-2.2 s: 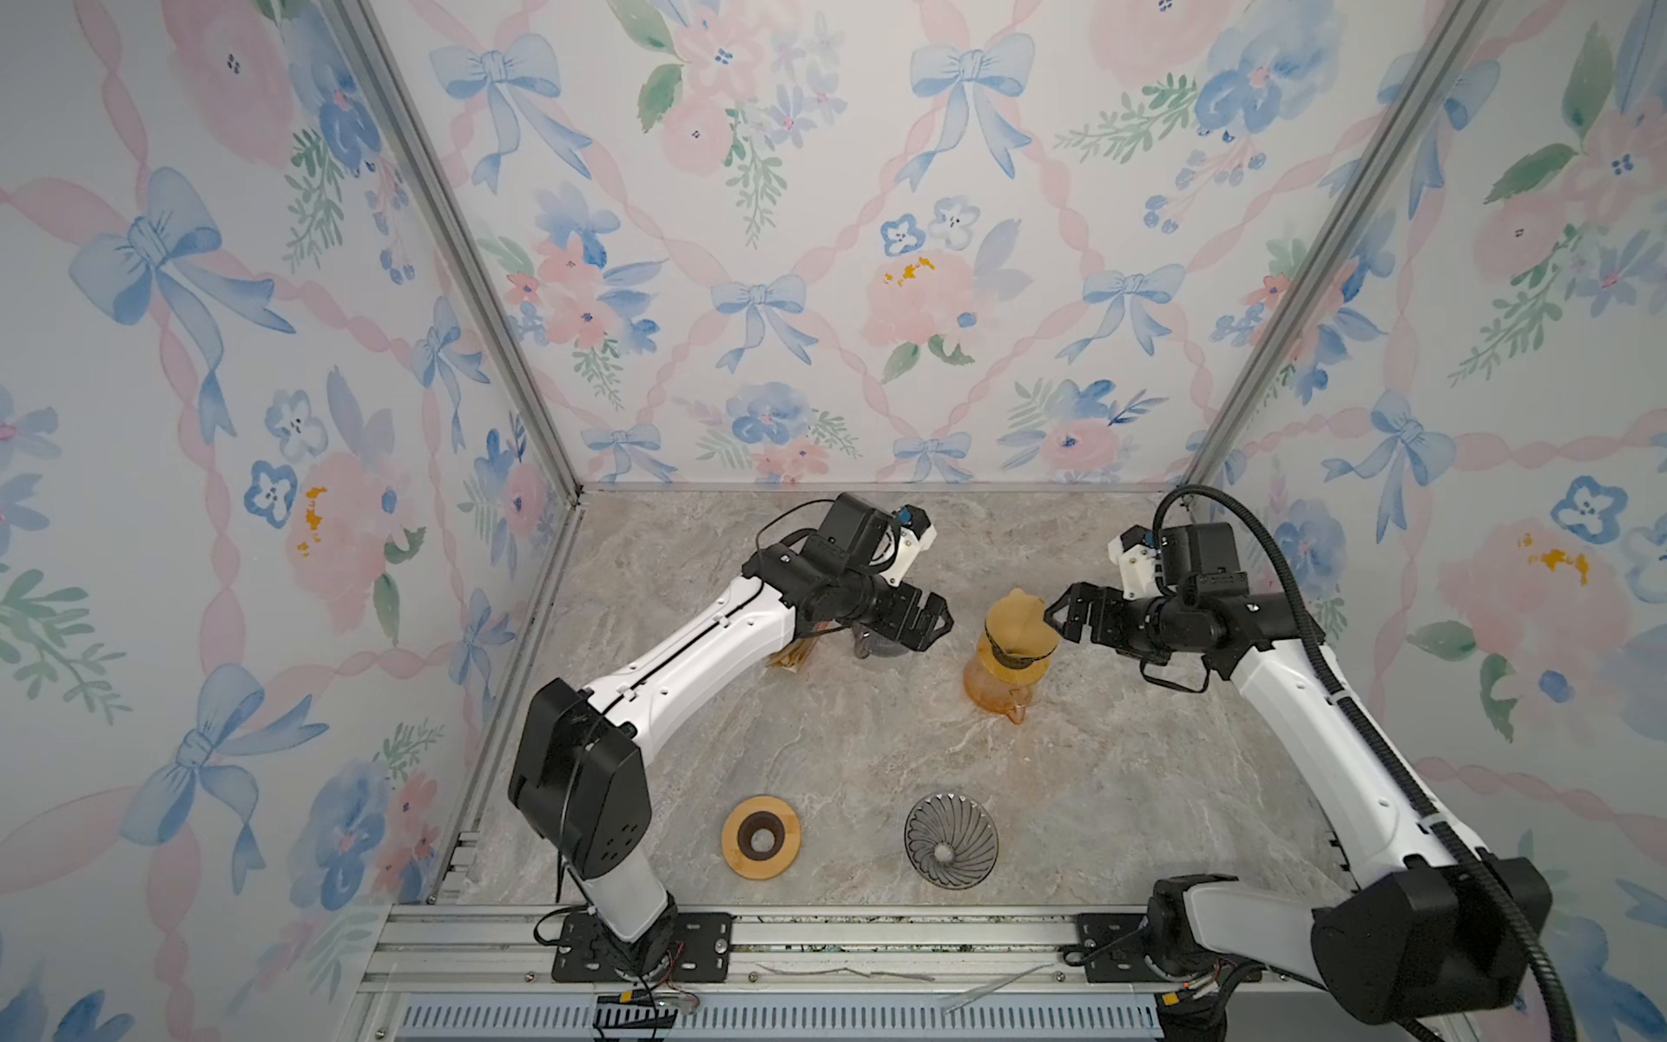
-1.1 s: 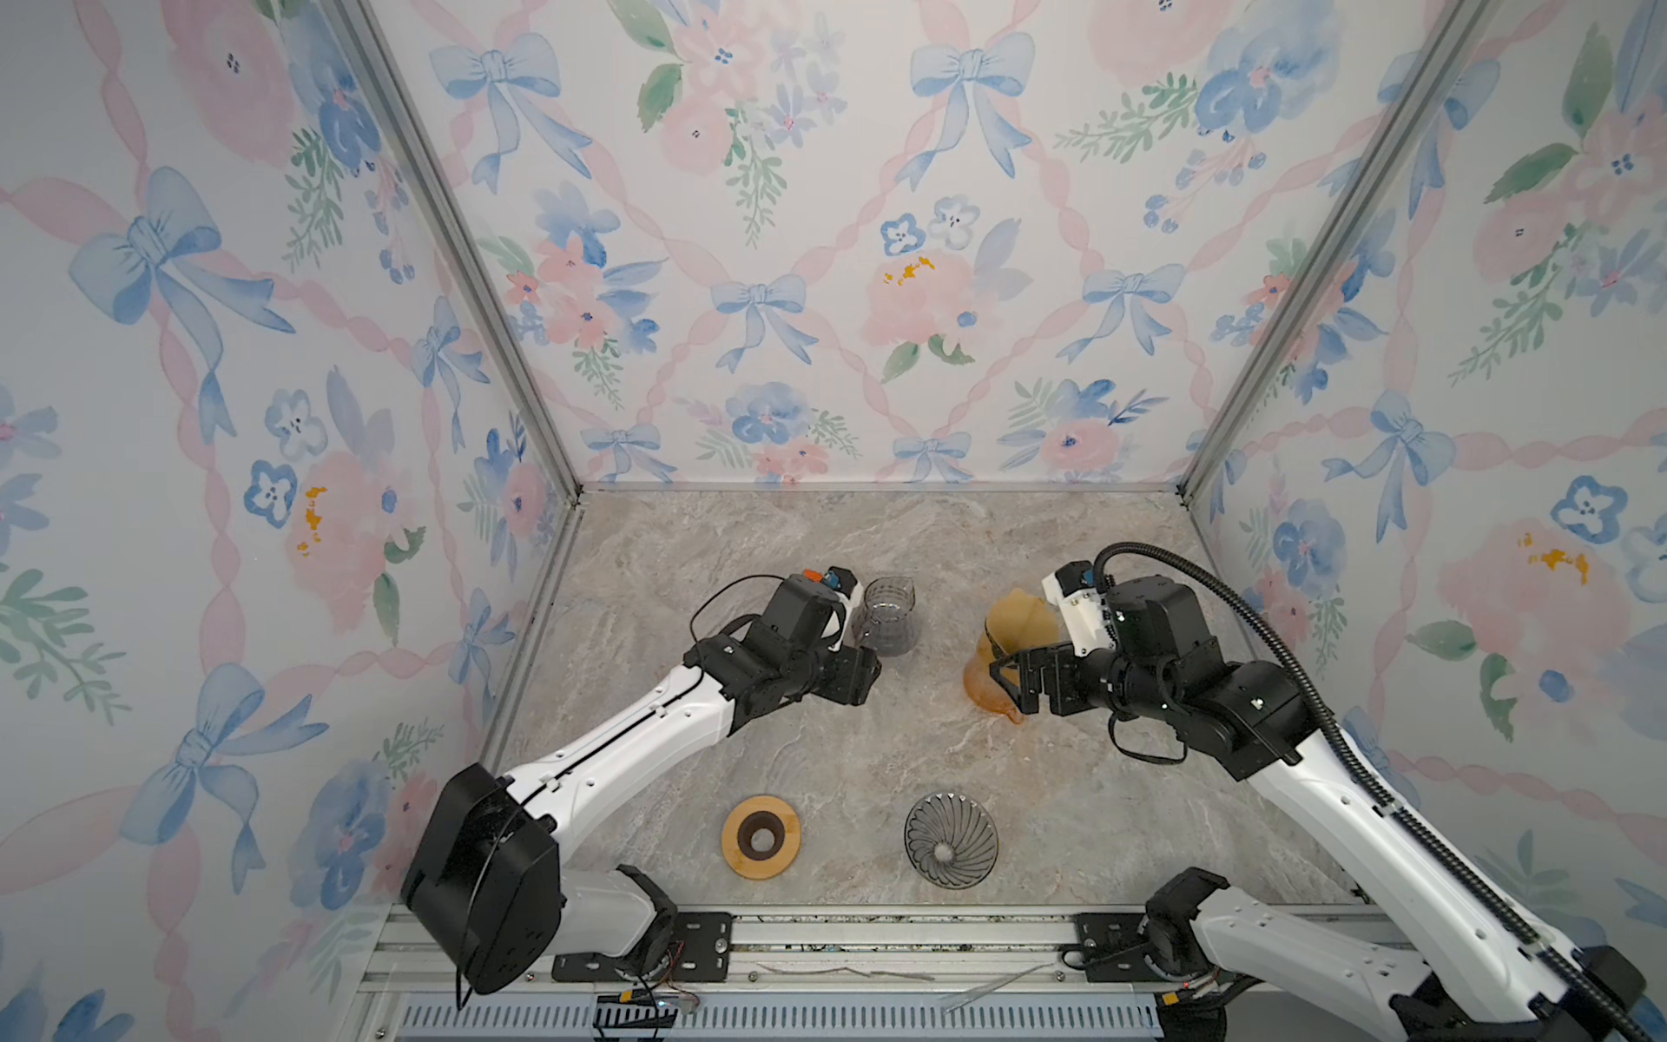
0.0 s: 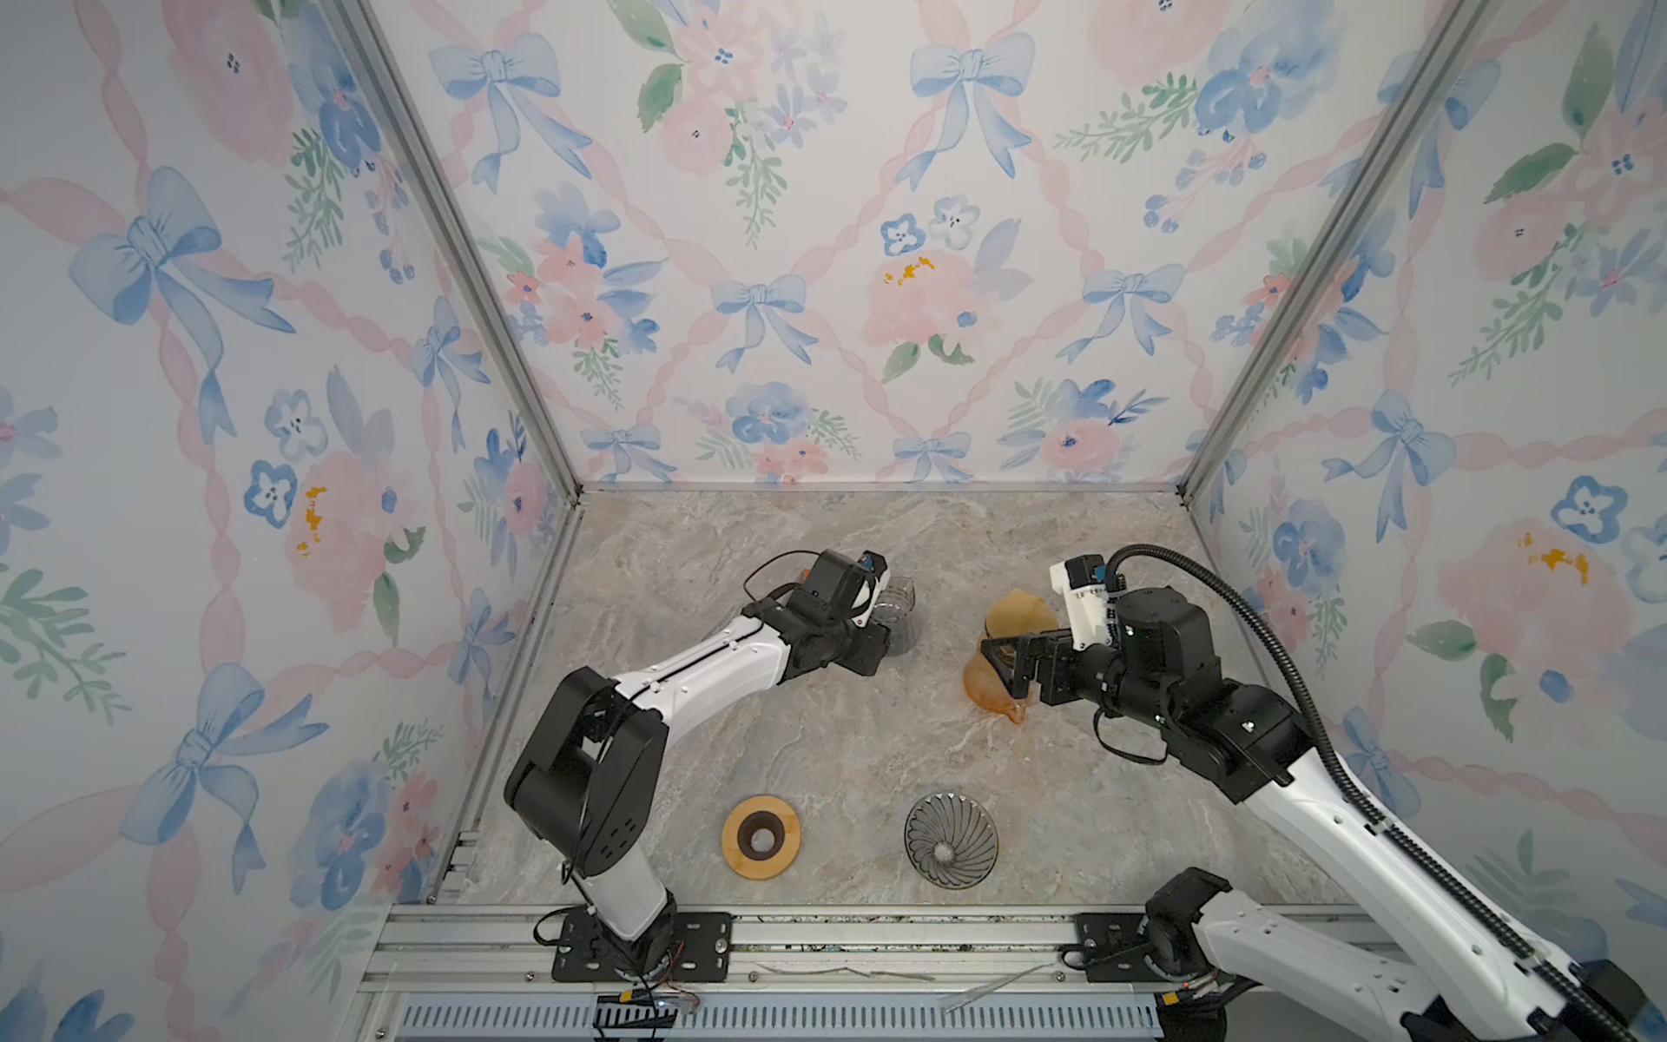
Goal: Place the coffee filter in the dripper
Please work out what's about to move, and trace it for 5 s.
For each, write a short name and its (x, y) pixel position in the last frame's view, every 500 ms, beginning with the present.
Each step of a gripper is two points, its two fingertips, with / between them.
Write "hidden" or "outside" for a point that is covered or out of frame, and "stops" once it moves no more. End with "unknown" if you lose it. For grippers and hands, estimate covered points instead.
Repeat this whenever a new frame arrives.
glass carafe: (886, 617) (888, 617) (888, 615) (888, 615) (888, 617) (879, 644) (869, 678) (862, 693) stops
robot's left gripper: (855, 633)/(888, 648) (867, 617)/(889, 627) (868, 618)/(884, 627) (869, 622)/(881, 628) (870, 625)/(879, 630) (859, 652)/(868, 658) (849, 688)/(858, 693) (837, 712)/(848, 717) (824, 721)/(856, 732) (787, 745)/(823, 751) (725, 826)/(767, 823)
robot's right gripper: (983, 646)/(1038, 638) (983, 648)/(1038, 637) (986, 648)/(1042, 635) (987, 646)/(1044, 635) (989, 646)/(1045, 634) (986, 649)/(1041, 636) (985, 652)/(1041, 640) (980, 659)/(1035, 646) (977, 664)/(1031, 652) (968, 671)/(1020, 656) (949, 681)/(1000, 664)

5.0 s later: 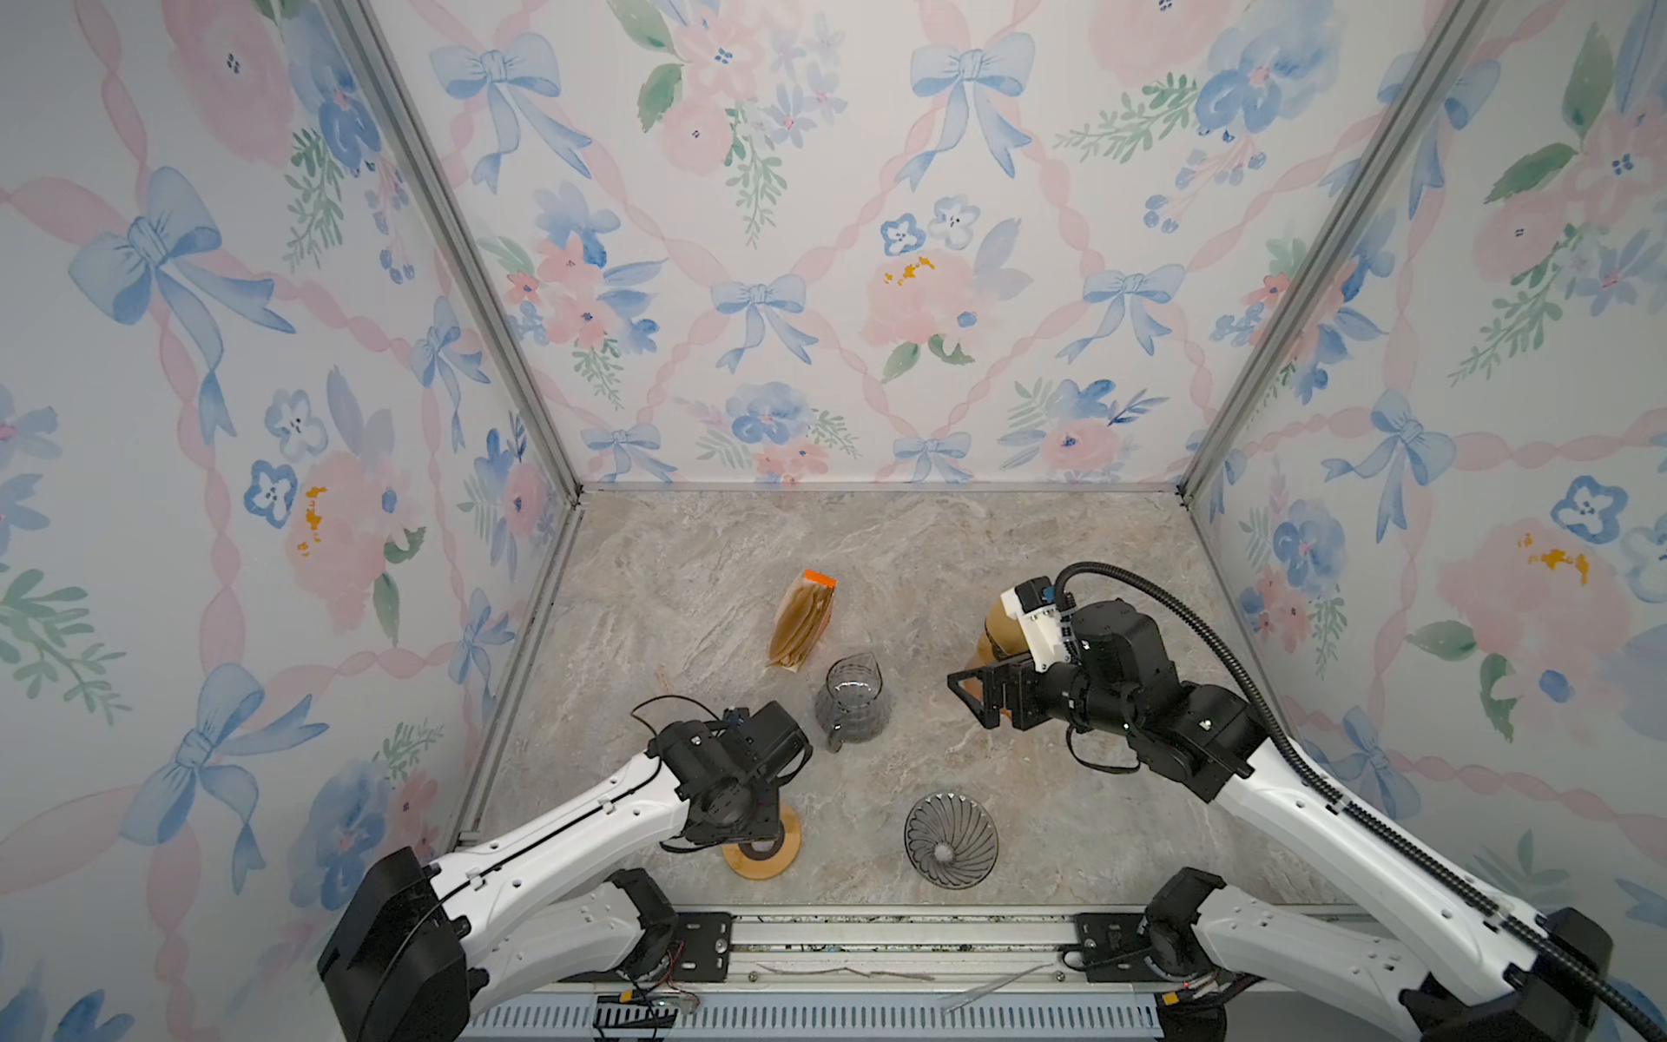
wooden ring holder: (760, 836) (760, 836) (760, 836) (763, 836) (772, 807) (783, 724) (807, 669) (839, 659) (850, 669) (854, 678) (855, 689)
robot's left gripper: (725, 826)/(767, 823) (708, 844)/(757, 834) (713, 853)/(754, 843) (723, 850)/(751, 844) (735, 823)/(760, 817) (735, 730)/(759, 725) (773, 674)/(796, 673) (812, 653)/(834, 656) (818, 663)/(840, 667) (824, 669)/(846, 674) (827, 674)/(848, 680)

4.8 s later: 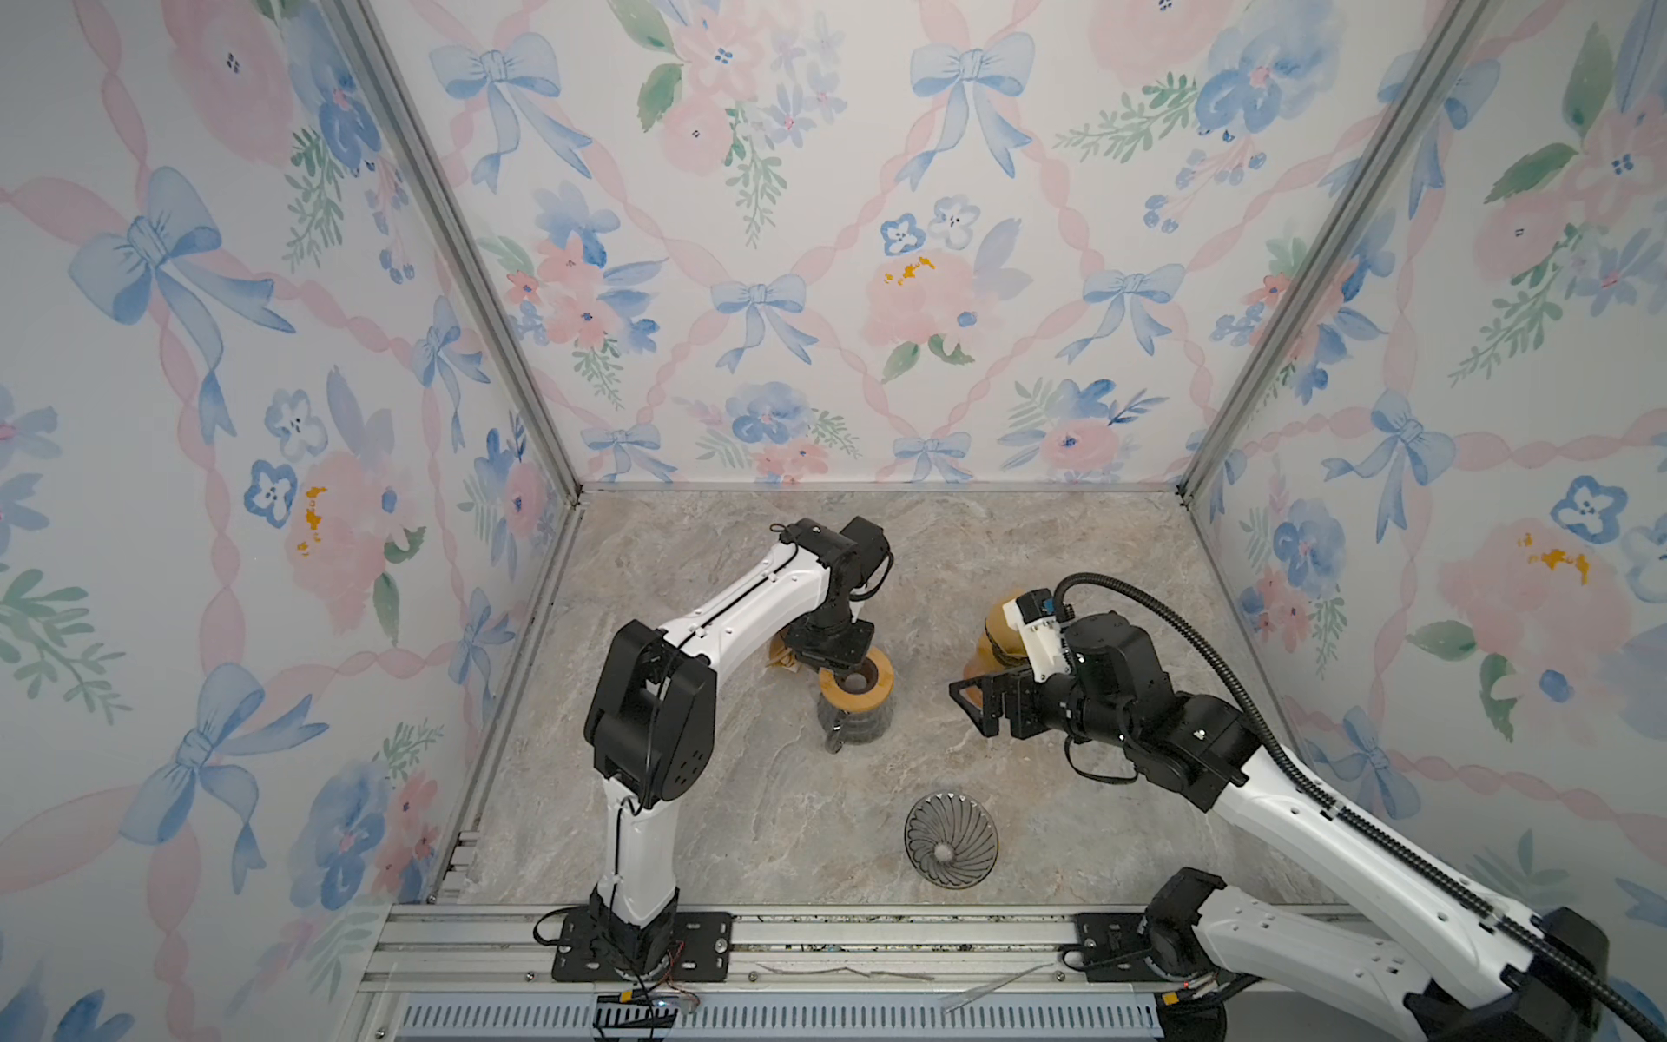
glass carafe: (854, 703) (856, 725) (857, 742) stops
wooden ring holder: (854, 680) (857, 703) (860, 721) stops
robot's left gripper: (824, 672)/(846, 678) (830, 688)/(851, 696) (827, 712)/(849, 720) (825, 711)/(847, 718) (824, 709)/(847, 716) (821, 708)/(849, 717) (824, 709)/(851, 718) (819, 705)/(858, 717) (800, 675)/(870, 692) (789, 698)/(855, 719) (793, 690)/(851, 715)
robot's right gripper: (951, 690)/(1003, 675) (951, 690)/(1004, 675) (949, 691)/(1002, 677) (948, 693)/(1000, 678) (946, 694)/(999, 679) (946, 694)/(998, 679) (946, 694)/(998, 679) (945, 695)/(997, 680) (933, 716)/(985, 696) (943, 747)/(994, 733) (959, 790)/(992, 780)

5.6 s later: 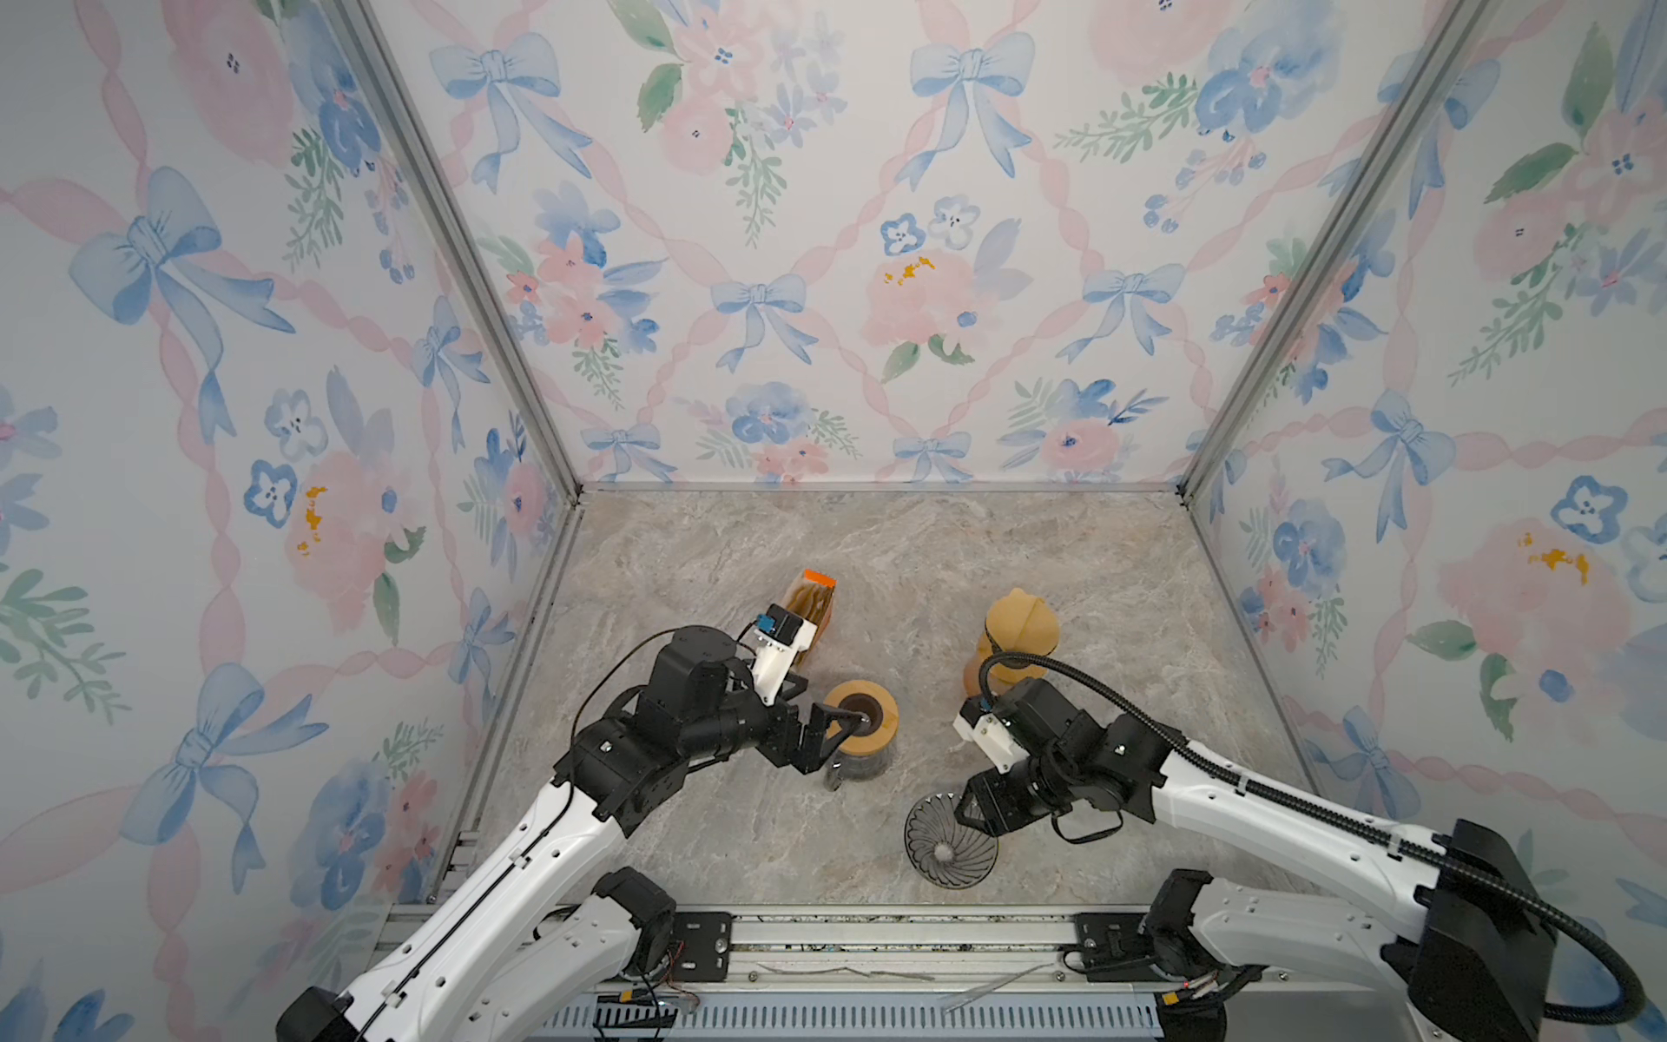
ribbed glass dripper: (951, 839) (951, 839) (951, 839) (945, 828) (935, 804) (907, 741) (874, 696) (862, 686) stops
robot's right gripper: (957, 820)/(980, 809) (953, 822)/(970, 814) (954, 825)/(965, 819) (956, 817)/(961, 814) (952, 797)/(957, 794) (930, 731)/(934, 729) (890, 679)/(894, 678) (883, 678)/(887, 678) (879, 681)/(883, 681) stops

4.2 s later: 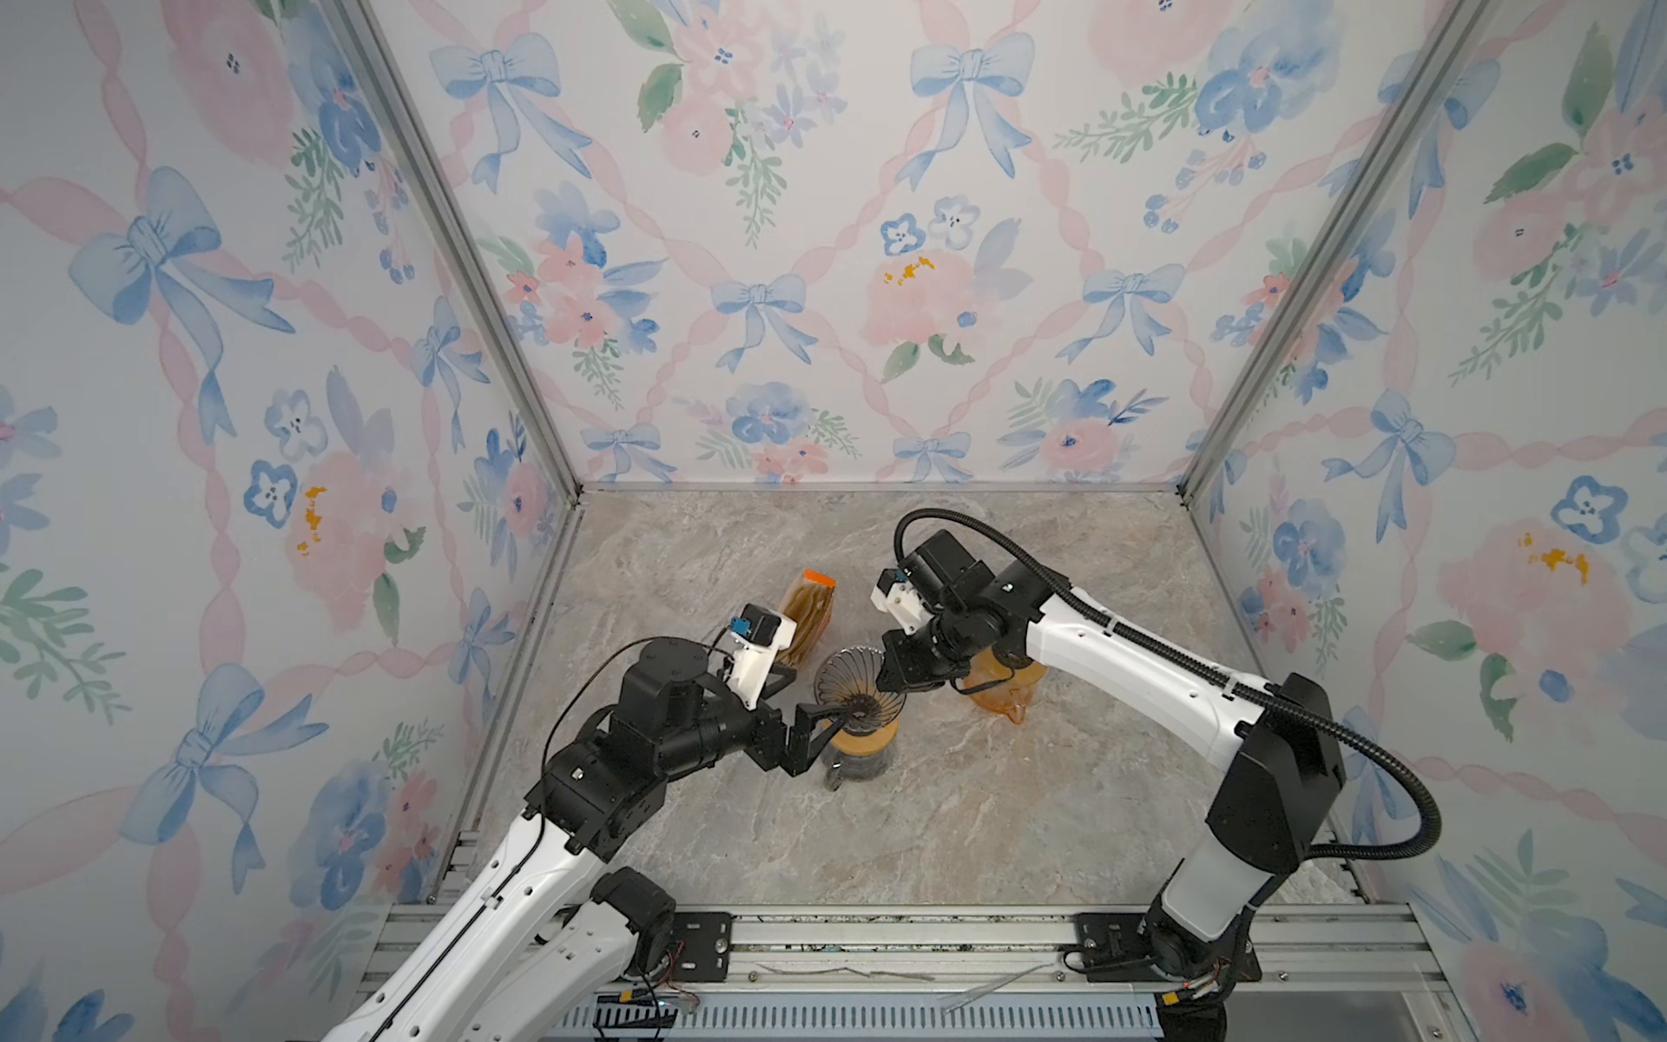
robot's left gripper: (797, 675)/(848, 713) (799, 677)/(850, 715) (799, 677)/(850, 715) (799, 677)/(850, 715) (799, 677)/(850, 715) (799, 677)/(850, 715) (799, 677)/(850, 714) (796, 674)/(848, 711) (772, 658)/(832, 682) (767, 613)/(811, 624) (783, 584)/(807, 594)
robot's right gripper: (880, 684)/(884, 684) (880, 690)/(884, 689) (880, 695)/(885, 694) (879, 695)/(885, 694) (877, 695)/(885, 694) (874, 694)/(886, 693) (869, 692)/(887, 690) (869, 678)/(907, 675) (895, 678)/(946, 669) (931, 681)/(979, 663) (940, 672)/(990, 655)

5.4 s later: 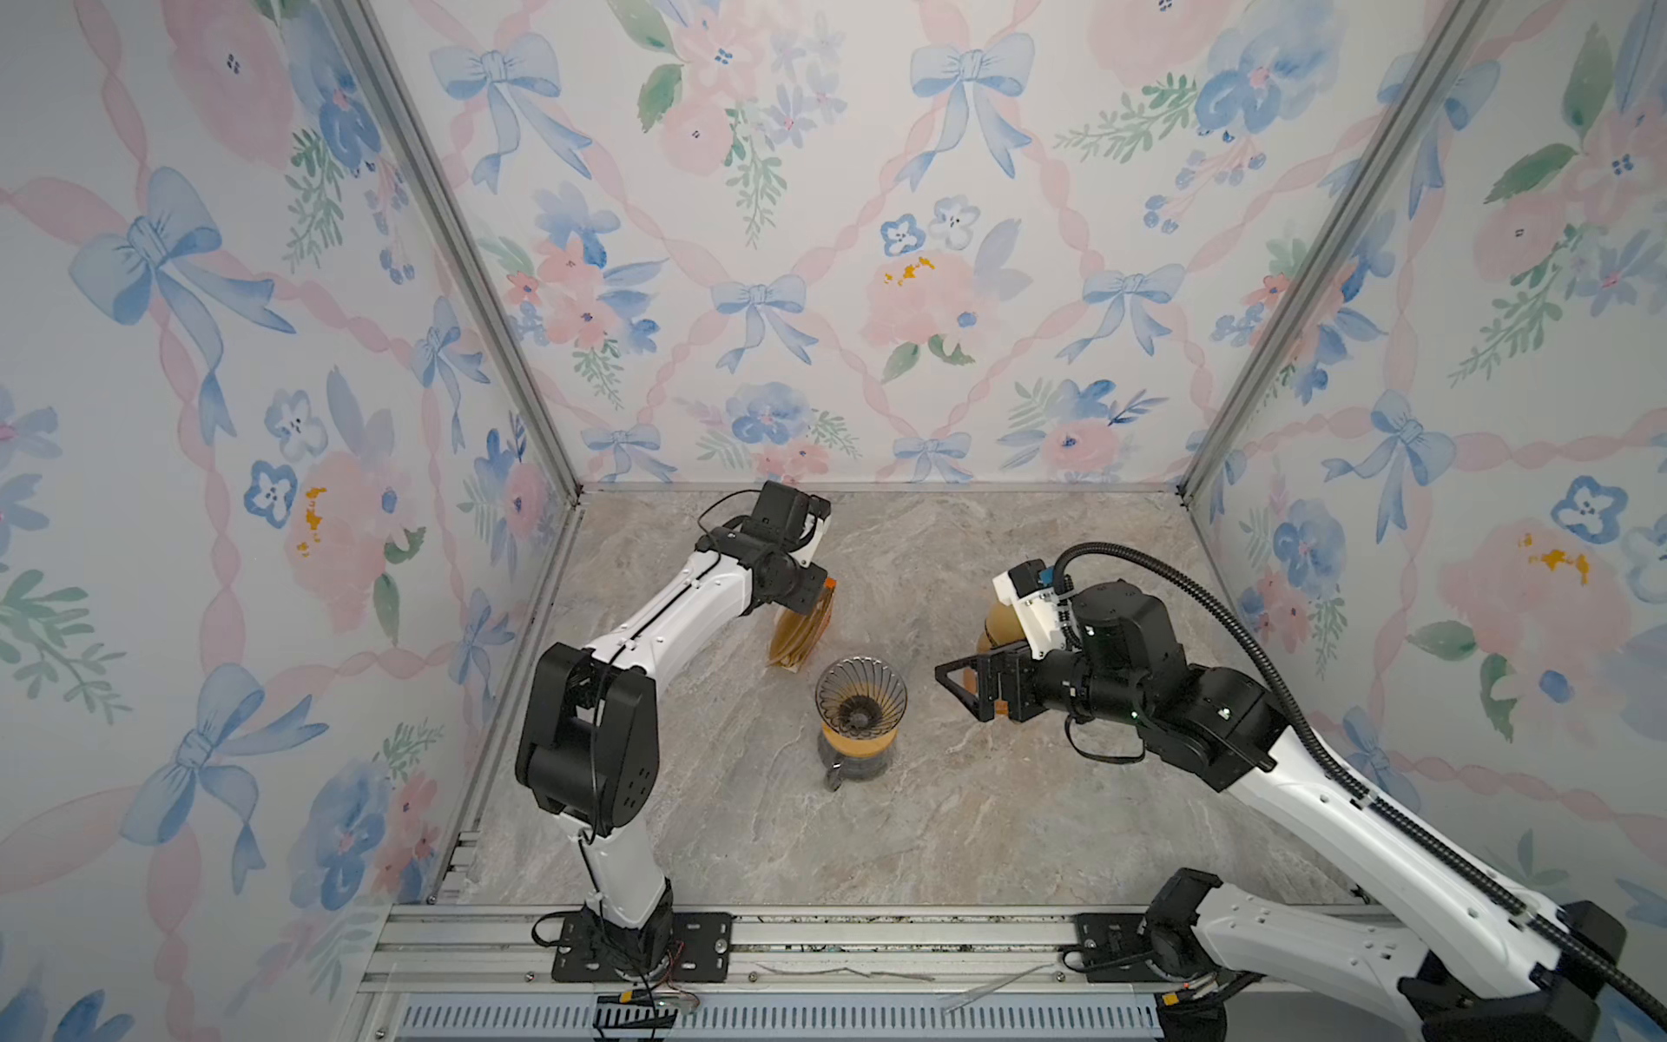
brown paper coffee filter: (800, 620) (800, 620) (800, 620) (800, 620) (800, 620) (798, 618) (794, 612) (807, 633) (836, 675) (848, 683) (857, 690)
robot's left gripper: (792, 580)/(811, 590) (796, 587)/(808, 593) (798, 593)/(807, 597) (801, 595)/(805, 597) (806, 597)/(808, 598) (796, 583)/(799, 584) (770, 568)/(773, 568) (795, 604)/(798, 604) (822, 644)/(825, 644) (829, 662)/(832, 662) (825, 663)/(845, 661)

